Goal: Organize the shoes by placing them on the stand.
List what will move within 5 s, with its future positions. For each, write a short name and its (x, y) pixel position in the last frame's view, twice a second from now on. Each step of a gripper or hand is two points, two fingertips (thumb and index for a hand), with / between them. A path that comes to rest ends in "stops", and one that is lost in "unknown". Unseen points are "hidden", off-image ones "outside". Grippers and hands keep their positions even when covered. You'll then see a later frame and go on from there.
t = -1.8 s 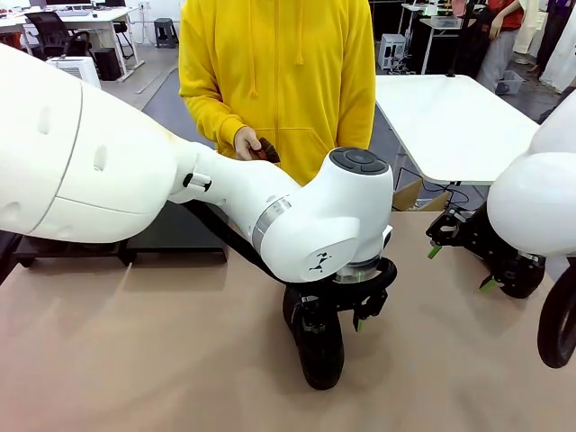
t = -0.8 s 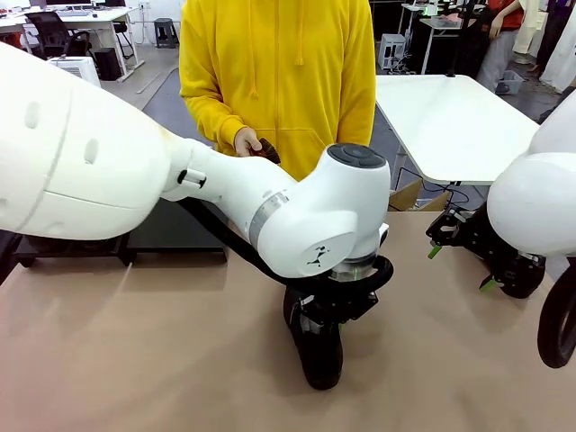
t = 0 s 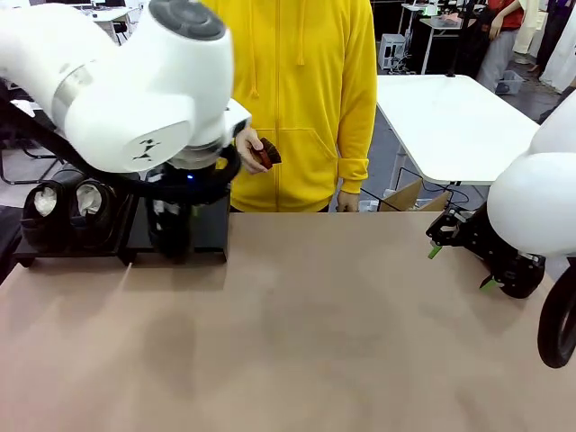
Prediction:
black leather shoe: (171, 209) (159, 202) (152, 193) (152, 203) stops
hand on the left: (261, 149)/(266, 170) (261, 149)/(266, 171) (260, 149)/(265, 171) (260, 149)/(265, 171) (261, 149)/(267, 171) (262, 149)/(268, 171) (262, 149)/(268, 171) (260, 149)/(266, 171) (259, 148)/(264, 171) (256, 148)/(258, 170) (253, 147)/(253, 169)
robot's left gripper: (202, 217)/(200, 217) (174, 207)/(172, 207) (165, 193)/(164, 193) (163, 204)/(162, 204) (175, 205)/(155, 202) (191, 194)/(150, 193) (193, 198)/(149, 195) (201, 197)/(157, 194) (264, 215)/(212, 219) (253, 216)/(199, 224) (254, 217)/(199, 225)
robot's right gripper: (480, 287)/(434, 256) (480, 287)/(433, 256) (480, 287)/(433, 256) (480, 287)/(433, 256) (480, 287)/(433, 256) (480, 287)/(433, 256) (480, 287)/(433, 256) (480, 287)/(433, 256) (480, 287)/(433, 256) (490, 282)/(440, 257) (505, 244)/(458, 241)

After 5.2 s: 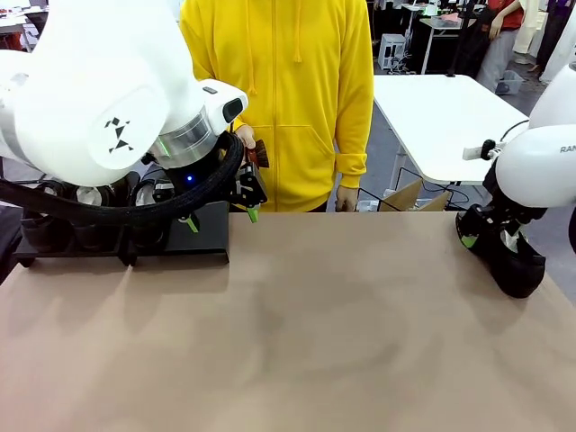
black leather shoe: (502, 255) (502, 255) (502, 255) (502, 255) (502, 255) (502, 255) (486, 256) (461, 257) (436, 258) (410, 281) (352, 307)
robot's right gripper: (508, 235)/(467, 243) (509, 234)/(469, 243) (518, 244)/(481, 255) (507, 257)/(473, 266) (502, 261)/(473, 268) (496, 262)/(483, 265) (498, 256)/(496, 256) (451, 233)/(449, 233) (426, 264)/(424, 264) (407, 282)/(405, 282) (342, 311)/(340, 311)

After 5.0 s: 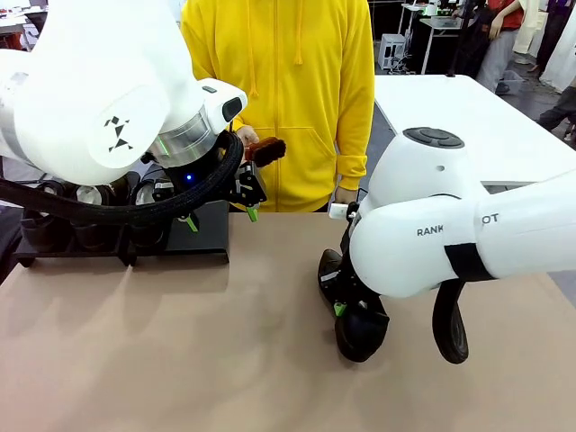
robot's left gripper: (254, 217)/(199, 224) (254, 217)/(199, 224) (254, 217)/(199, 224) (254, 217)/(199, 224) (254, 217)/(199, 224) (255, 217)/(200, 225) (292, 255)/(236, 269) (333, 290)/(278, 306) (342, 298)/(288, 302) (343, 309)/(293, 312) (336, 325)/(300, 326)
robot's right gripper: (342, 311)/(340, 311) (343, 310)/(328, 309) (356, 292)/(320, 285) (363, 300)/(317, 293) (362, 298)/(316, 290) (369, 280)/(323, 269) (484, 253)/(440, 222) (500, 263)/(457, 229) stops

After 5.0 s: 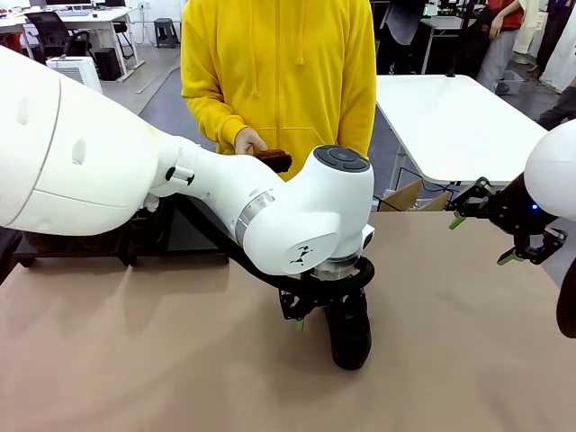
black leather shoe: (343, 311) (343, 311) (315, 272) (288, 233) (230, 202) (209, 199) (200, 203) (196, 205) stops
brown wooden shoe brush: (270, 161) (270, 161) hidden hidden (266, 155) stops
hand on the left: (265, 149)/(256, 169) (265, 149)/(256, 169) (264, 149)/(257, 170) (263, 149)/(258, 170) (259, 150)/(259, 170) (255, 150)/(261, 169) stops
robot's left gripper: (336, 325)/(300, 326) (331, 324)/(320, 324) (330, 325)/(329, 325) (299, 262)/(297, 262) (180, 193)/(178, 193) (189, 201)/(188, 201) (183, 204)/(182, 204) (183, 210)/(179, 211) (194, 201)/(168, 204) (202, 180)/(155, 186) (200, 185)/(151, 193)

